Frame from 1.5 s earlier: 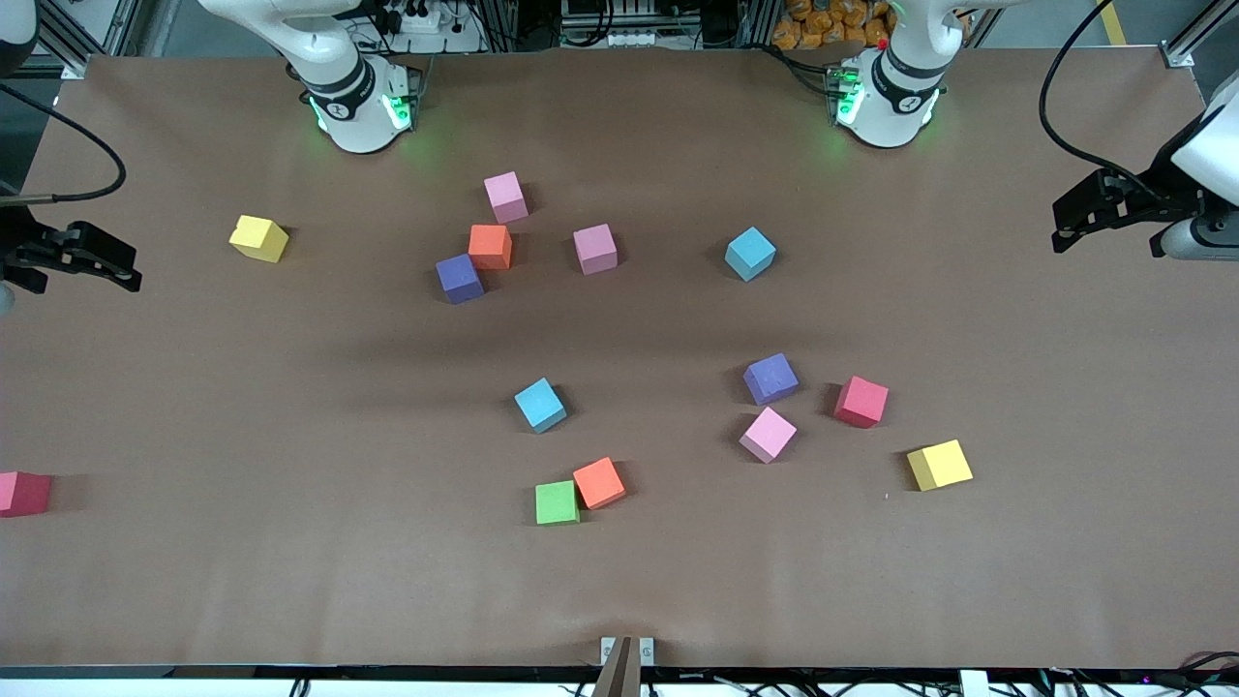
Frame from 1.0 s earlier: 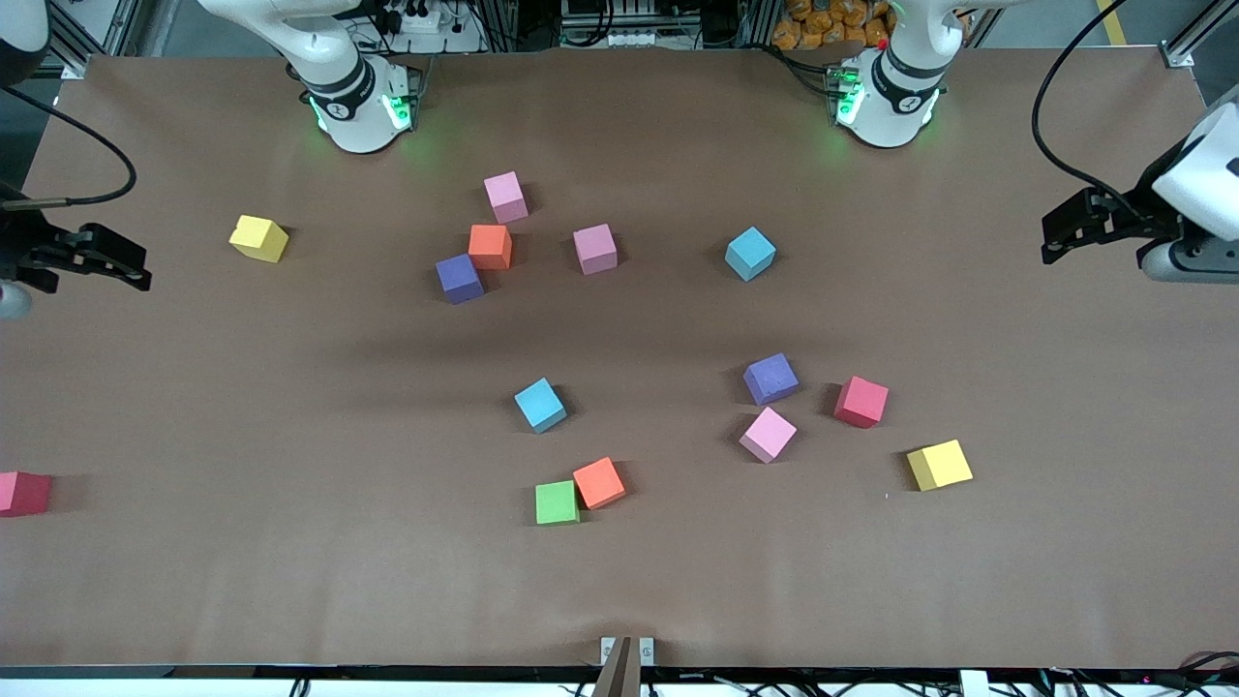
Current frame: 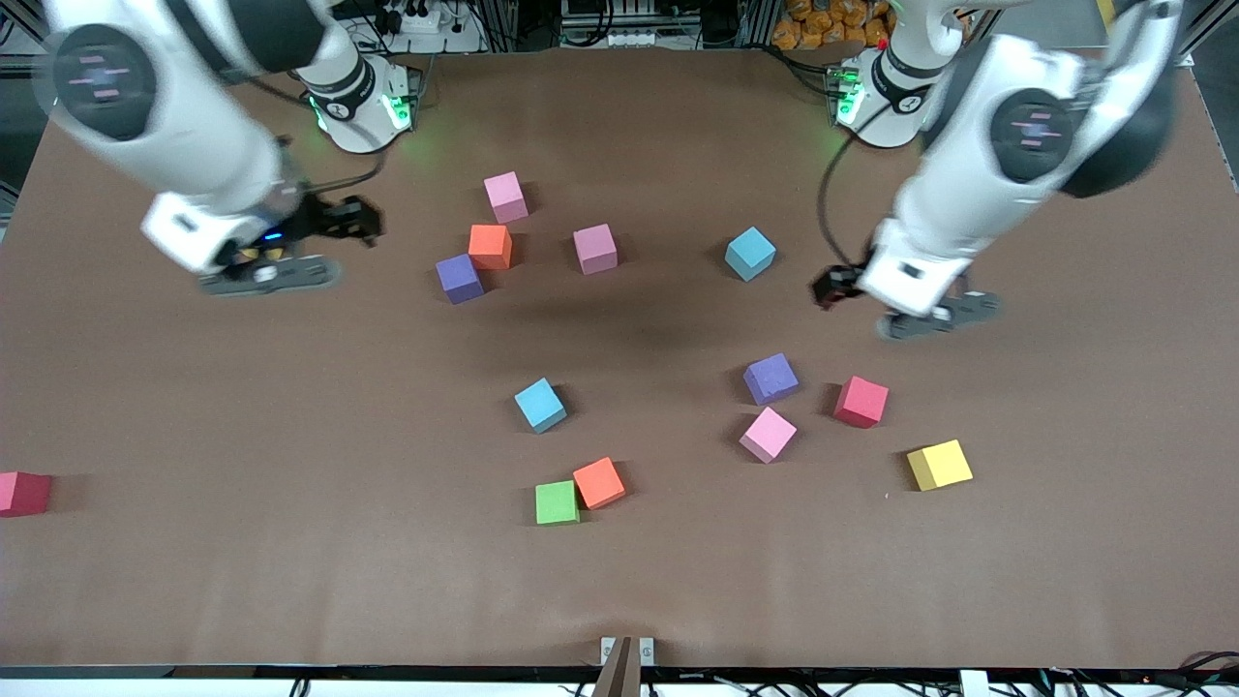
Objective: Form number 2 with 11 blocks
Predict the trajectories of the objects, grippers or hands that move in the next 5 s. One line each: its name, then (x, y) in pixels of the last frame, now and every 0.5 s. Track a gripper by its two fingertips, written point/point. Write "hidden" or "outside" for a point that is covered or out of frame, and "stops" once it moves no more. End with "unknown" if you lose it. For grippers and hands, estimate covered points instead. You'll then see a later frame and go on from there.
robot's left gripper: (823, 305)/(886, 290) (719, 279)/(775, 260) (674, 294)/(723, 271) (724, 328)/(762, 291) (711, 322)/(745, 285) (657, 316)/(698, 286) (594, 306)/(638, 286) (573, 254)/(619, 240) (578, 249)/(623, 234) (584, 250)/(622, 236) (588, 253)/(611, 230)
robot's right gripper: (297, 248)/(369, 241) (389, 216)/(454, 210) (431, 208)/(487, 202) (459, 207)/(508, 198) (476, 190)/(523, 180) (485, 184)/(530, 172) (483, 186)/(528, 173) (480, 199)/(523, 186) (484, 208)/(517, 199) (489, 207)/(514, 200) (488, 196)/(516, 189)

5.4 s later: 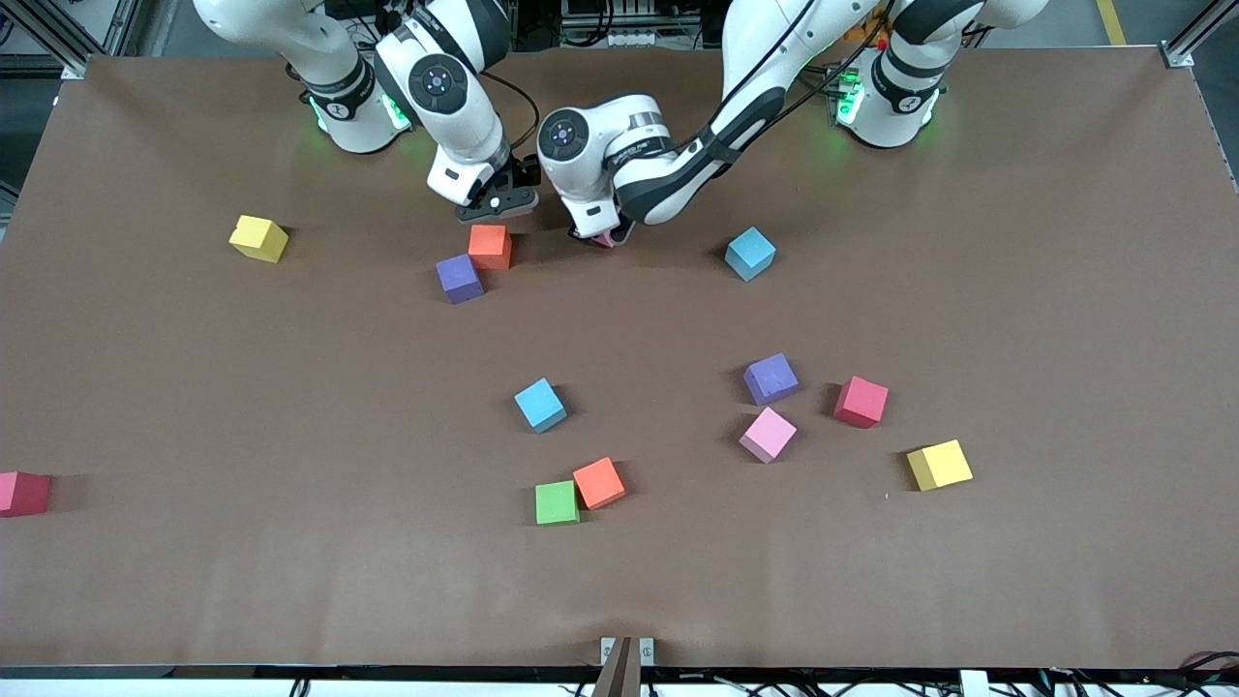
pink block: (511, 201) (513, 204) (515, 208) (525, 219) (548, 220) (583, 225) hidden hidden hidden hidden (600, 244)
pink block: (604, 228) (607, 232) (613, 239) (652, 283) (670, 293) (677, 298) (682, 301) (693, 307) stops
robot's left gripper: (593, 233)/(606, 205) (588, 226)/(598, 199) (607, 248)/(612, 219) (648, 296)/(647, 265) (667, 305)/(664, 274) (677, 311)/(673, 280) (678, 311)/(674, 280) (696, 324)/(690, 292) stops
robot's right gripper: (496, 200)/(524, 193) (496, 203)/(525, 195) (496, 210)/(524, 202) (504, 225)/(532, 217) (521, 228)/(549, 223) (571, 222)/(599, 224) (585, 246)/(612, 250) (587, 250)/(614, 250) (587, 250)/(614, 249) (577, 250)/(619, 249) (572, 249)/(619, 250)

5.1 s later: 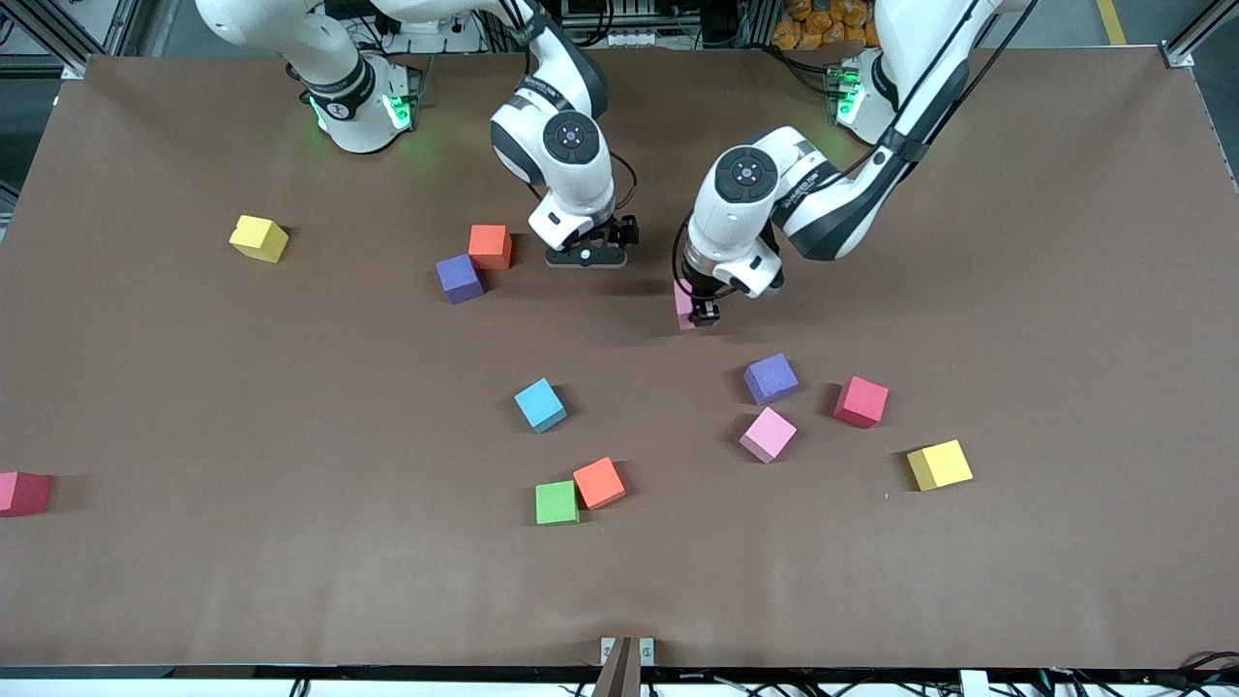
pink block: (693, 304) (678, 282) (656, 264) (647, 250) (642, 244) stops
robot's left gripper: (694, 318)/(688, 287) (680, 294)/(674, 263) (653, 275)/(649, 245) (644, 257)/(643, 228) (639, 257)/(640, 229) (635, 260)/(636, 231) (630, 263)/(631, 234) (628, 260)/(630, 231) (628, 258)/(630, 222) (636, 258)/(638, 221) (643, 260)/(643, 221)
robot's right gripper: (572, 248)/(619, 248) (544, 255)/(595, 254) (499, 271)/(550, 266) (467, 262)/(516, 259) (450, 253)/(497, 253) (454, 247)/(500, 248) (459, 246)/(505, 246) (460, 248)/(505, 248) (464, 249)/(506, 249) (472, 250)/(500, 250) (478, 240)/(506, 239)

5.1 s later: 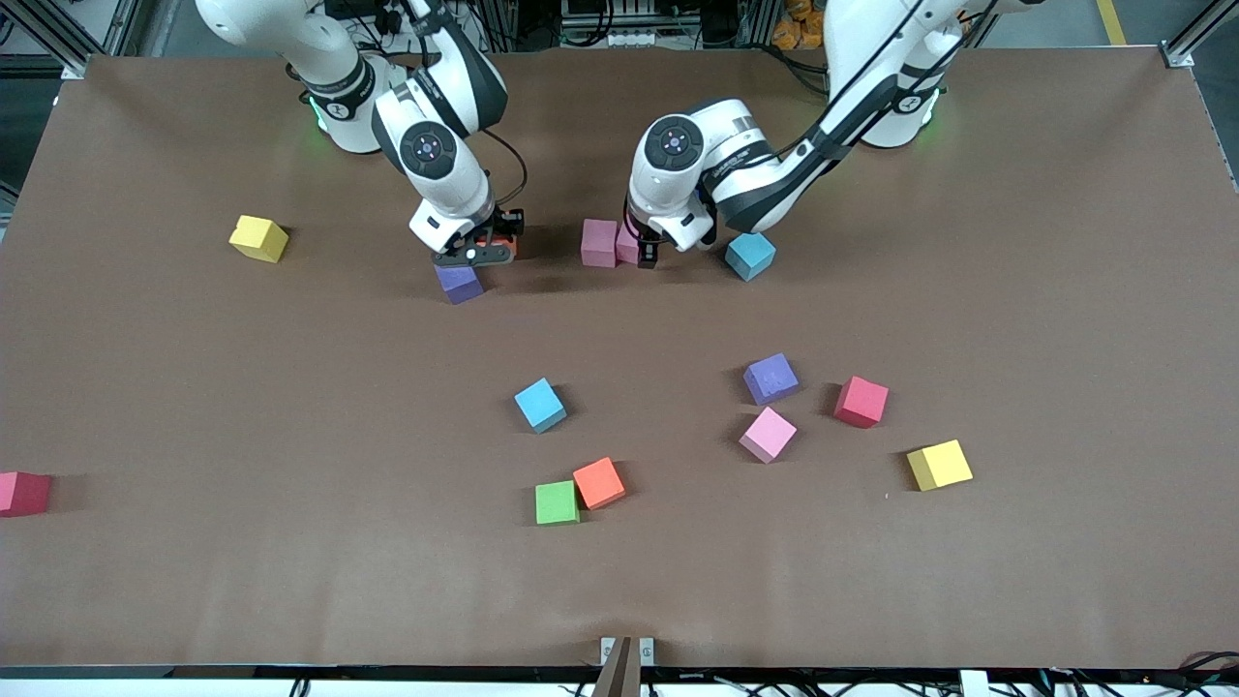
orange block: (498, 242) (521, 228) (555, 223) (590, 219) (622, 214) (646, 204) (664, 196) (653, 196) (641, 196) stops
robot's left gripper: (643, 259)/(644, 220) (665, 258)/(664, 217) (734, 305)/(733, 263) (831, 370)/(828, 326) (896, 391)/(897, 348) (889, 417)/(896, 375) (876, 437)/(884, 396) (872, 432)/(881, 391) (865, 419)/(876, 378) stops
robot's right gripper: (479, 240)/(507, 238) (501, 232)/(529, 219) (513, 232)/(537, 212) (562, 231)/(582, 206) (630, 207)/(645, 180) (666, 205)/(675, 178) (666, 205)/(668, 178) (653, 203)/(654, 176) (642, 205)/(644, 178) (645, 213)/(644, 187) (640, 214)/(639, 188)

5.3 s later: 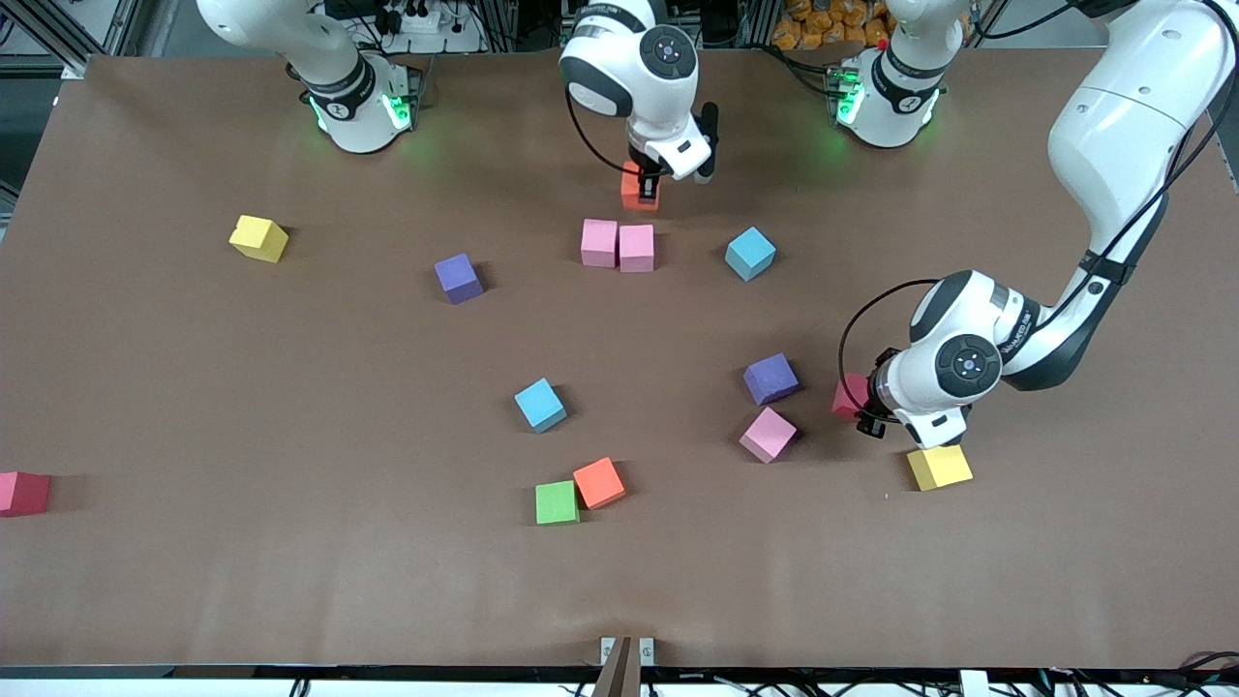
orange block: (639, 188) (669, 184) (679, 213) (678, 251) (679, 259) (675, 257) (672, 254) stops
robot's right gripper: (645, 197)/(647, 170) (678, 191)/(682, 163) (684, 224)/(687, 197) (681, 261)/(685, 235) (683, 270)/(686, 243) (681, 269)/(683, 242) (676, 266)/(678, 239) stops

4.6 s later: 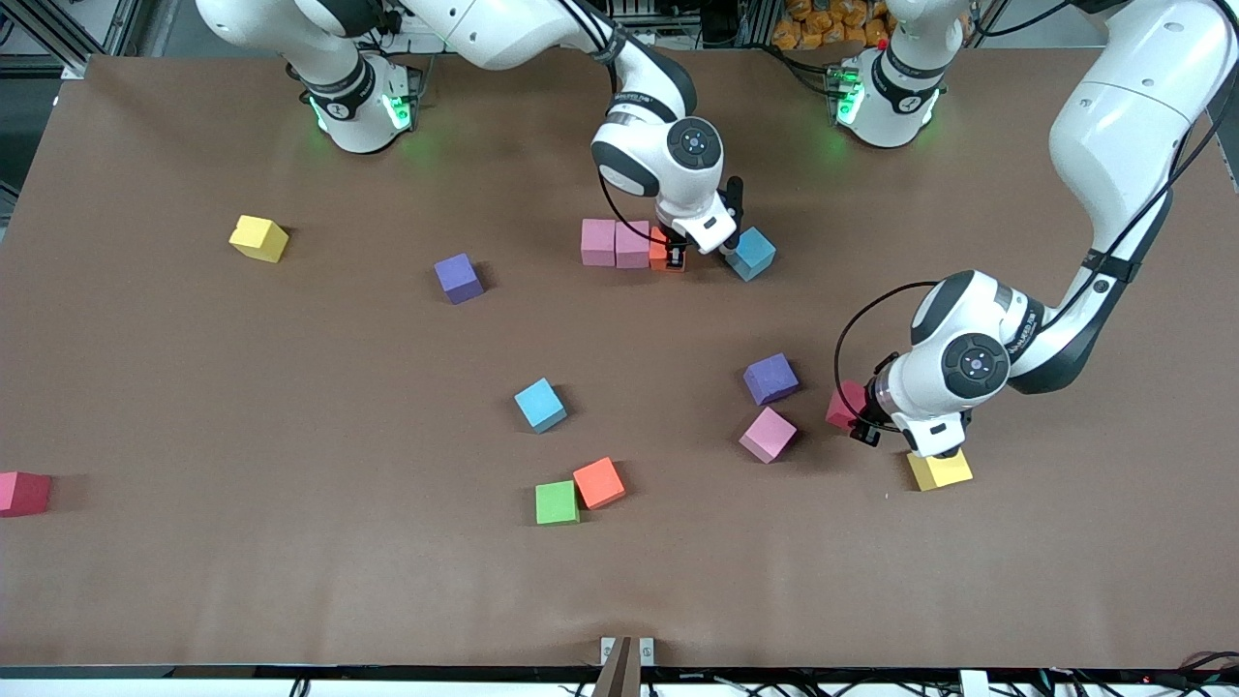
robot's right gripper: (671, 261)/(674, 235) (672, 260)/(673, 234) (673, 258)/(675, 231) (675, 254)/(676, 228) (675, 254)/(676, 228) (673, 256)/(674, 229) (672, 256)/(672, 229) (672, 255)/(672, 229) (673, 262)/(672, 220) (673, 263)/(672, 219) (667, 255)/(669, 207)

